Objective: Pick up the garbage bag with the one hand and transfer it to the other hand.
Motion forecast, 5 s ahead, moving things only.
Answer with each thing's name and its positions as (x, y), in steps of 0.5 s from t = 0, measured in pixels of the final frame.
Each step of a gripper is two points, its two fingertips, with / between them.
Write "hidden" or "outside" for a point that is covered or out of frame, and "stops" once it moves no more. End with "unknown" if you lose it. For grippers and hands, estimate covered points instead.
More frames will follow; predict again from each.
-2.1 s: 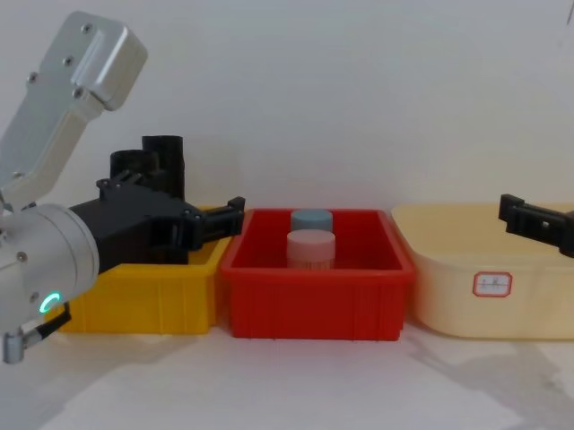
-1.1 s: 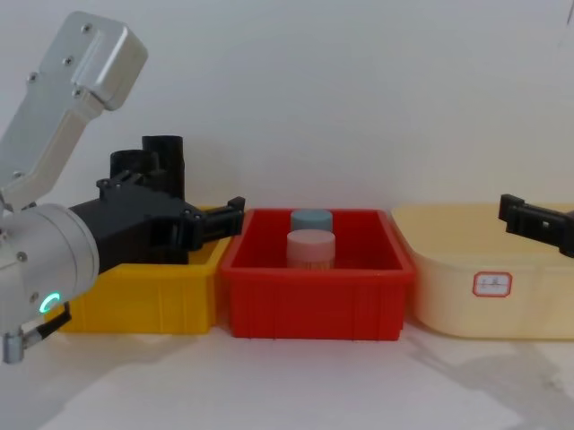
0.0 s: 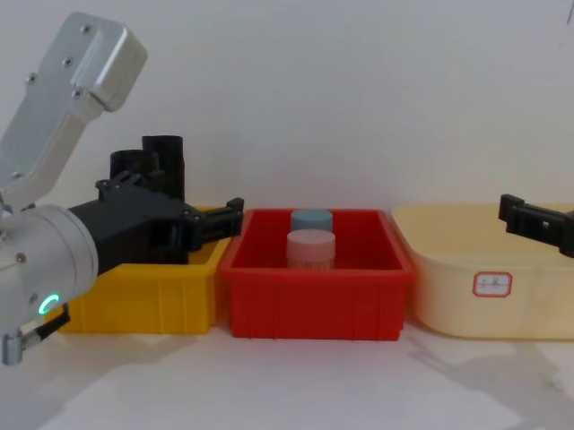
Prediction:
black garbage bag roll: (138, 233) (138, 233) (138, 233) (138, 233) (138, 233) (138, 233) (139, 233) (138, 232) (137, 232) (152, 210) (191, 158)
robot's left gripper: (162, 175)/(237, 205) (120, 184)/(196, 216) (60, 184)/(137, 211) (58, 188)/(131, 209) (79, 200)/(149, 214) (99, 188)/(166, 201) (116, 176)/(181, 186) (116, 170)/(181, 177) (121, 169)/(161, 172) (135, 157)/(162, 159) (185, 92)/(210, 94)

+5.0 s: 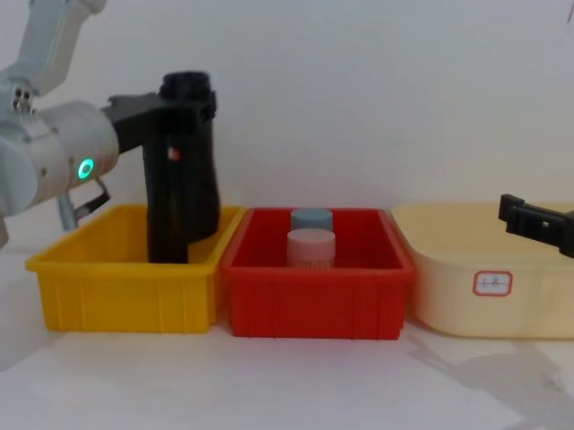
black garbage bag roll: (191, 158) (280, 124) (369, 90) (467, 80) (505, 85) (488, 83) (476, 79) (471, 78) stops
robot's left gripper: (185, 92)/(210, 94) (259, 29)/(285, 30) outside outside outside outside outside outside stops
robot's right gripper: (504, 205)/outside (504, 205)/outside (504, 205)/outside (504, 205)/outside (504, 205)/outside (504, 205)/outside (500, 199)/outside (478, 176)/(559, 154) (469, 172)/(547, 151) (455, 161)/(530, 140) (440, 151)/(514, 130)

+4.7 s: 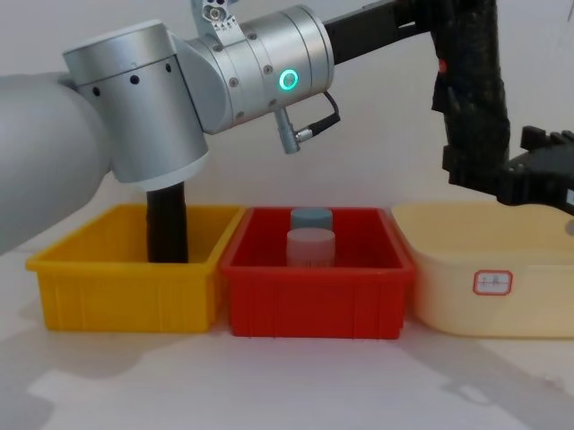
black garbage bag roll: (470, 78) (470, 78) (470, 78) (470, 78) (464, 76) (483, 70) (520, 72) (560, 133) (572, 201) (568, 228) (564, 254)
robot's right gripper: (447, 155)/(522, 135) (439, 148)/(512, 128) (433, 145)/(506, 125) (435, 135)/(490, 120) (435, 130)/(478, 119) (440, 123)/(484, 113) (486, 124)/(529, 119) (548, 150)/outside outside (560, 138)/outside (505, 108)/outside

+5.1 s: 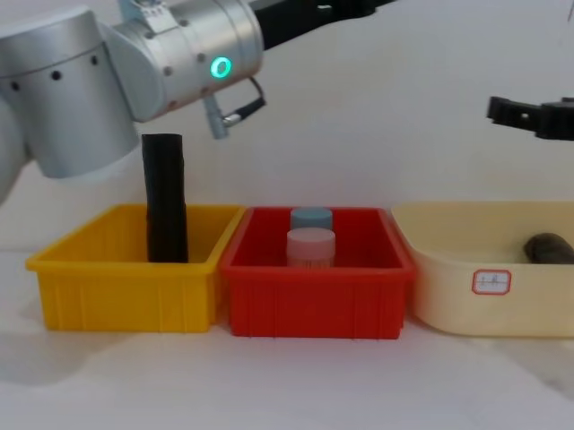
toothpick jar with pink lid: (310, 275) (310, 275) (310, 275) (310, 275) (310, 275) (310, 275) (310, 275) (311, 273) (314, 244) (348, 172) (401, 127)
robot's right gripper: (490, 106)/(559, 104) (420, 113)/(484, 111) (365, 150)/(427, 142) (336, 205)/(394, 188) (306, 237)/(362, 212) (292, 245)/(346, 218) (284, 248)/(337, 223) (282, 248)/(325, 229) (286, 221)/(322, 207) (308, 130)/(346, 118) (387, 83)/(426, 71)

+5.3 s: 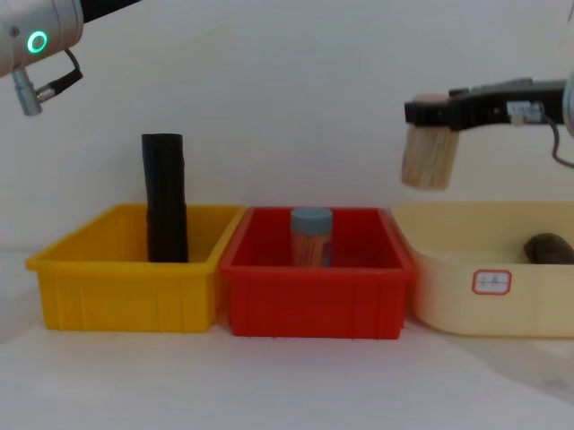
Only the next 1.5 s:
toothpick jar with pink lid: (431, 142) (450, 221) (443, 268) (443, 268)
robot's right gripper: (410, 117)/(449, 104) (428, 191)/(467, 180) (437, 188)/(497, 177) (447, 149)/(511, 141)

